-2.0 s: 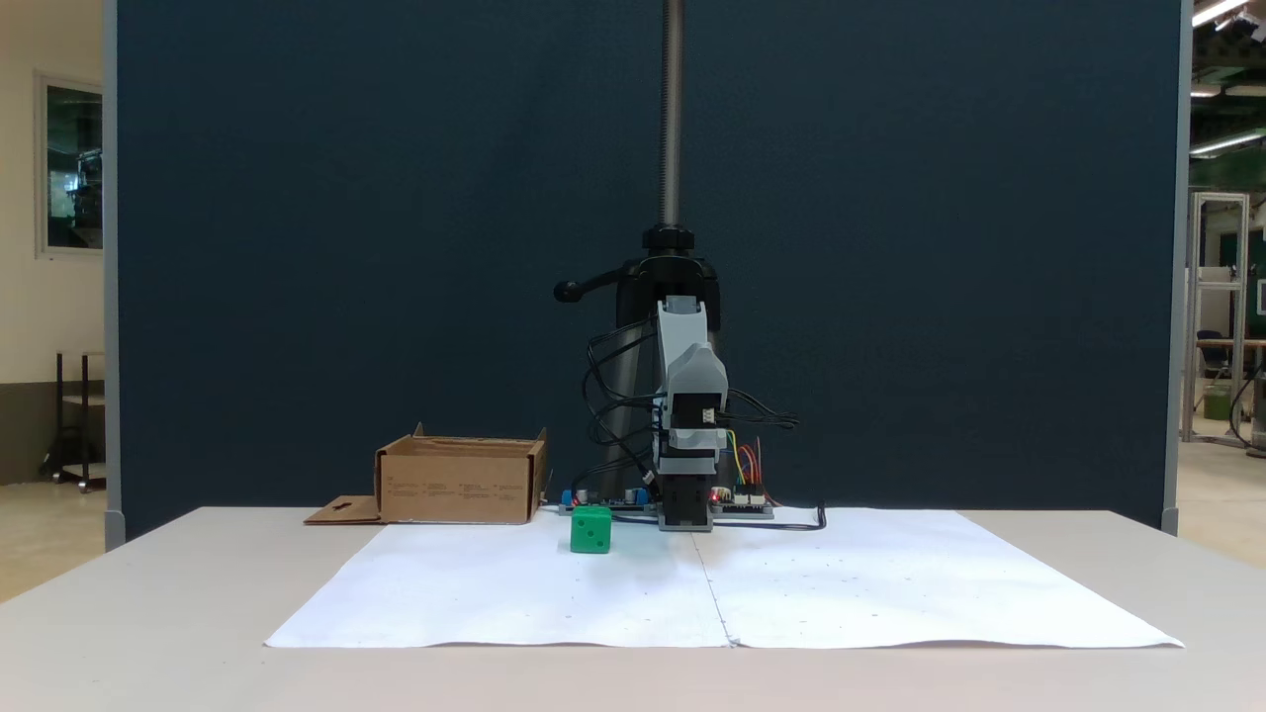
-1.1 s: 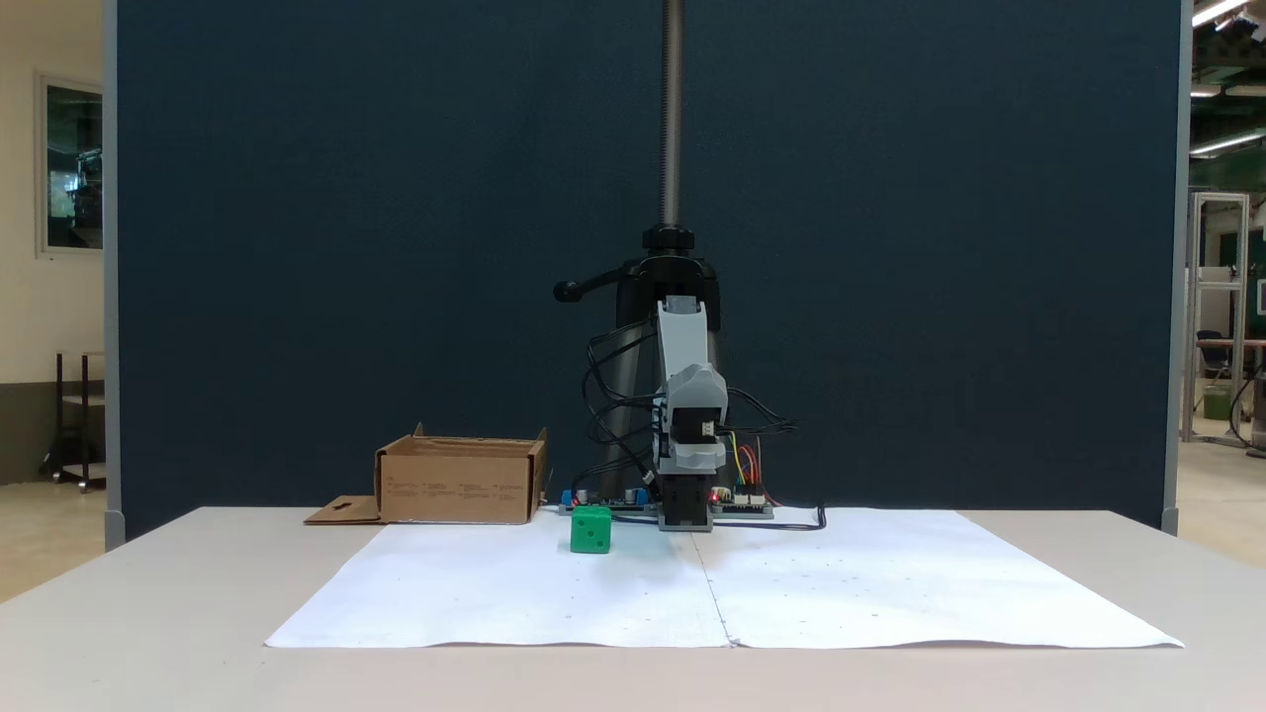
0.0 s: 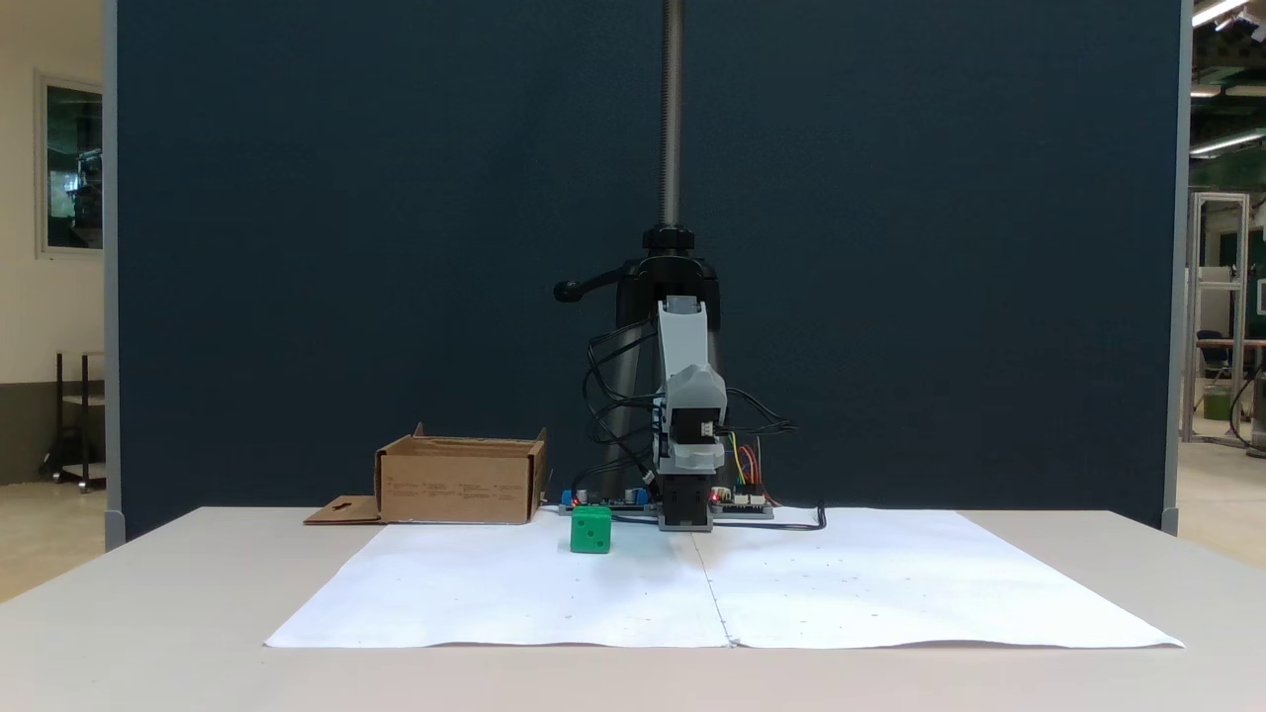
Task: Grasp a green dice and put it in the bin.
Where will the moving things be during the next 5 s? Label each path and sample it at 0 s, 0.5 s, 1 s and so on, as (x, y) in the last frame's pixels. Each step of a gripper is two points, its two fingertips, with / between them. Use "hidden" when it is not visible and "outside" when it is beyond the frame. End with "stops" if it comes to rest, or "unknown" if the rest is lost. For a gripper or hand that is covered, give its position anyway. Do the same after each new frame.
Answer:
grey robot gripper: (698, 366)/(698, 374) (692, 405)/(691, 490) (673, 382)/(679, 442) (628, 447)/(651, 456) (596, 449)/(622, 463) (579, 465)/(603, 472) (591, 507)/(609, 499) (595, 513)/(611, 505) (603, 519)/(614, 511) (602, 526)/(614, 518) (598, 529)/(612, 521)

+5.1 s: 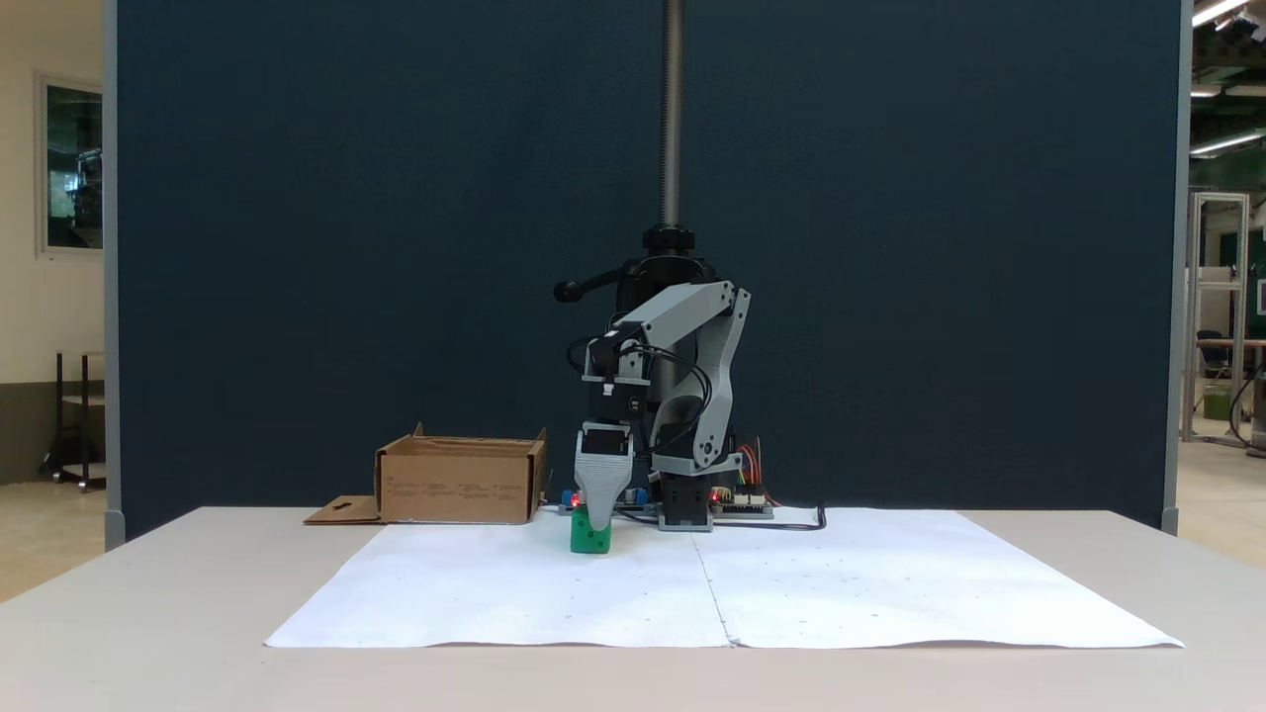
green dice: (591, 528) (591, 528) (591, 528) (591, 528) (591, 528) (572, 508) (517, 441) (466, 369) (468, 398) (463, 437) hidden
grey robot gripper: (597, 530)/(611, 522) (599, 542)/(611, 529) (591, 542)/(603, 532) (582, 546)/(597, 534) (583, 548)/(597, 536) (561, 526)/(579, 519) (496, 448)/(525, 457) (435, 359)/(474, 388) (439, 391)/(480, 413) (431, 435)/(479, 449) (425, 411)/(483, 441)

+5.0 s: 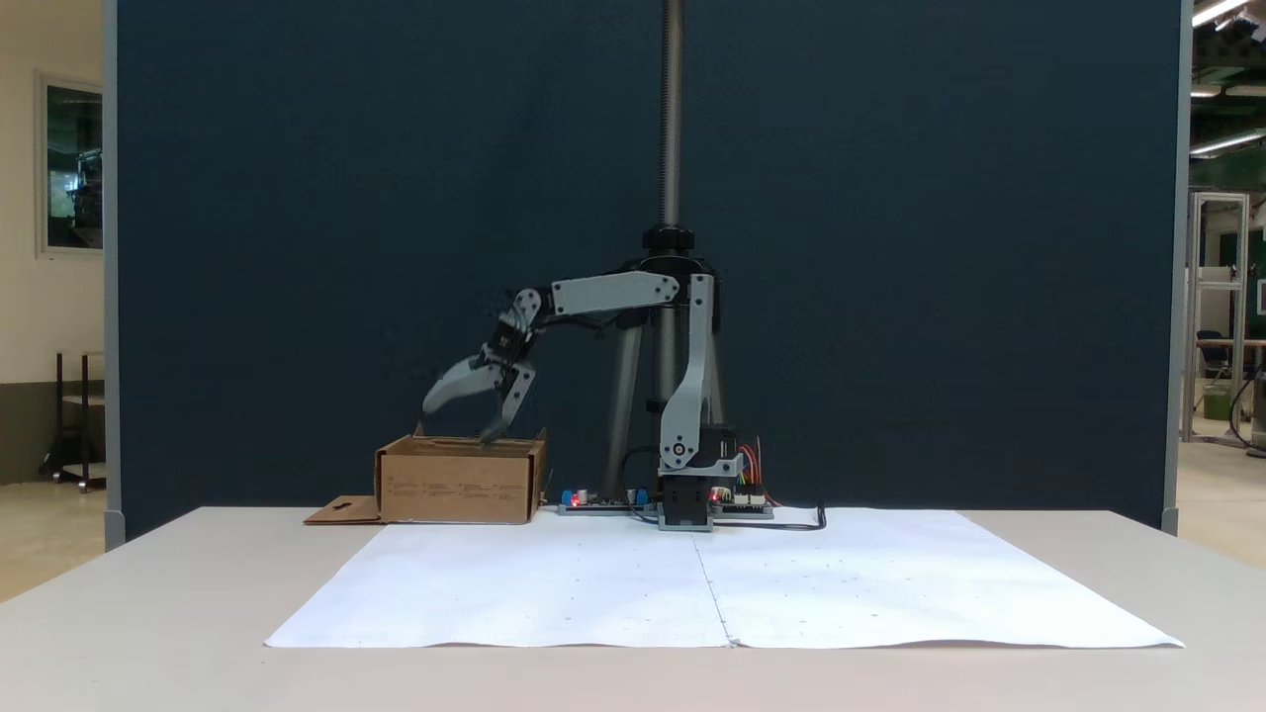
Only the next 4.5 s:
grey robot gripper: (425, 411)/(483, 441) (411, 338)/(457, 400) (548, 350)/(572, 422) (688, 401)/(688, 475) (688, 470)/(688, 515) (687, 476)/(687, 481) (690, 364)/(690, 400) (694, 316)/(694, 390) (699, 305)/(699, 382) (700, 305)/(700, 382)

